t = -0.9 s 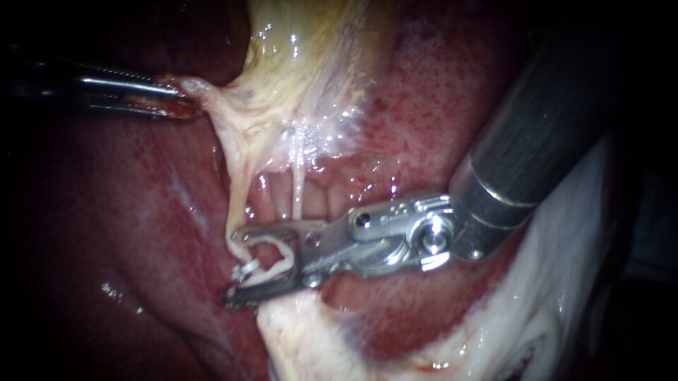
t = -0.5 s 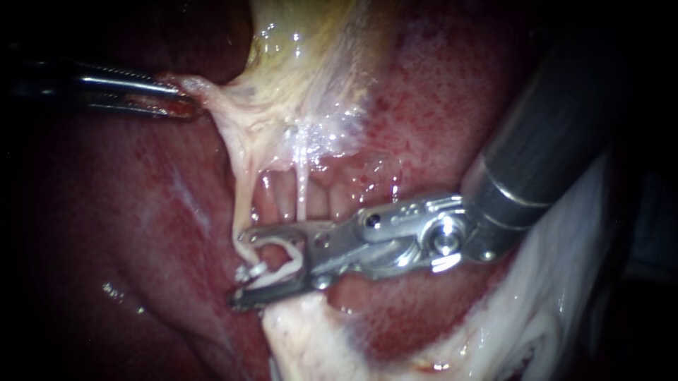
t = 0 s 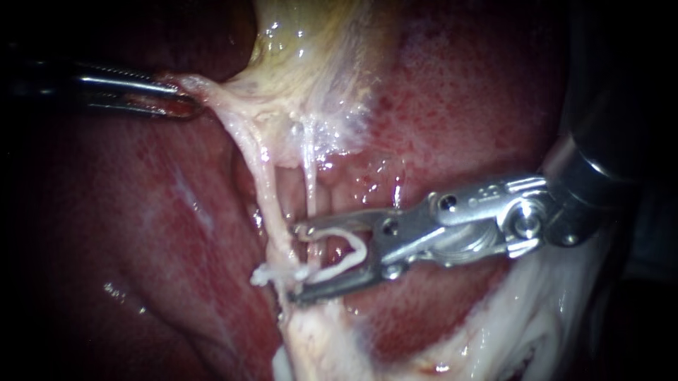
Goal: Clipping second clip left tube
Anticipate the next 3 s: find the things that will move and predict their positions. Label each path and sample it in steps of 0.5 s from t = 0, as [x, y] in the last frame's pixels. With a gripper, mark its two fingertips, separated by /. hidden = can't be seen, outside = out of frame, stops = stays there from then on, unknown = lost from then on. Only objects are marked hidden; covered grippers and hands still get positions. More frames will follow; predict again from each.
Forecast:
white V-shaped surgical clip: [334, 253] [329, 247] [324, 248] [316, 248] [279, 257] [269, 272] [260, 287]
small closed white clip: [280, 274] [279, 273] [278, 273] [276, 273] [279, 274] [273, 290] [268, 306]
thick pale tissue tube: [272, 216] [272, 216] [272, 216] [272, 216] [272, 216] [266, 223] [260, 231]
right gripper: [293, 230]/[285, 298] [291, 223]/[283, 287] [290, 230]/[280, 282] [285, 231]/[275, 278] [246, 236]/[238, 284] [232, 254]/[227, 302] [218, 272]/[215, 320]

